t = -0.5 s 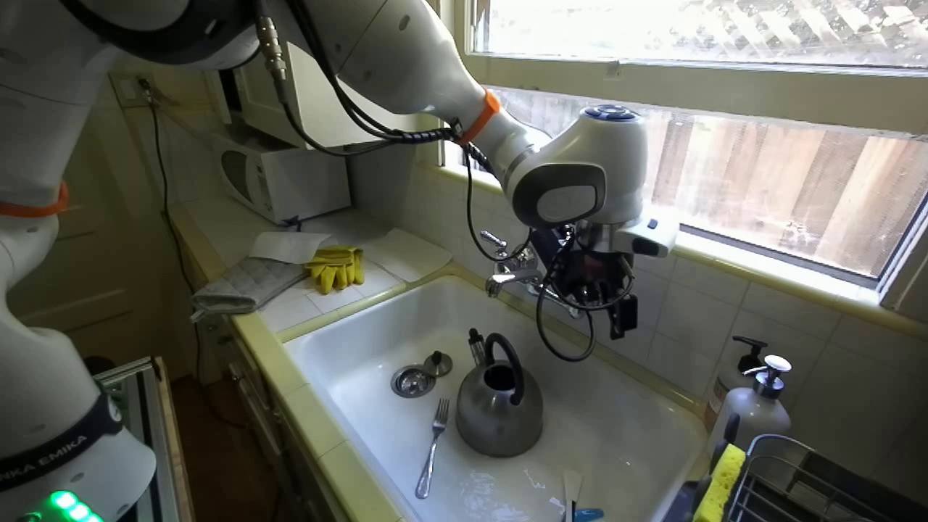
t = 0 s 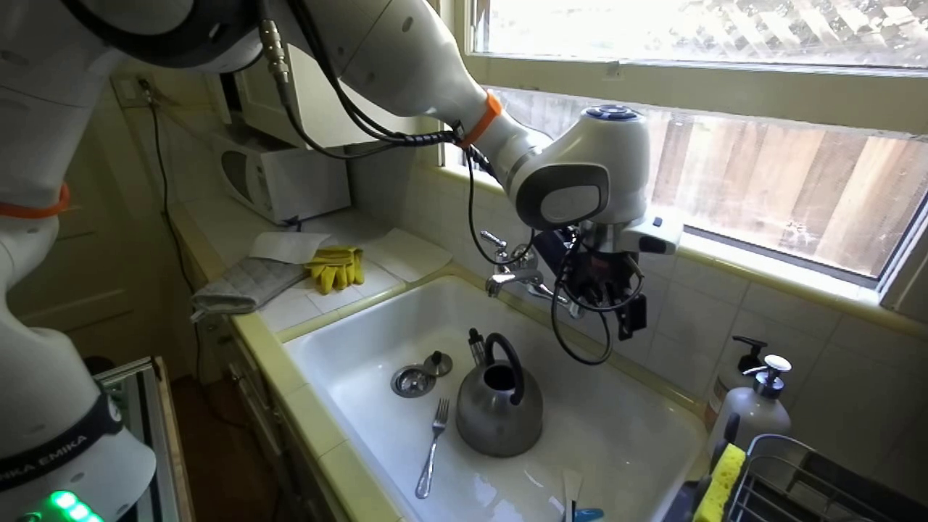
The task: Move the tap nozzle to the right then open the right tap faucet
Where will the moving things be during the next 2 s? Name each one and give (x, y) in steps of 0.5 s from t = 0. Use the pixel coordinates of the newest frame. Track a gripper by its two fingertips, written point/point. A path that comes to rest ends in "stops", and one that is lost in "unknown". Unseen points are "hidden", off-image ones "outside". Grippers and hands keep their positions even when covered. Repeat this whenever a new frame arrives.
gripper: (625, 338)/(598, 305) (644, 333)/(608, 303) (613, 322)/(568, 295) (566, 291)/(522, 270) (535, 269)/(493, 252)

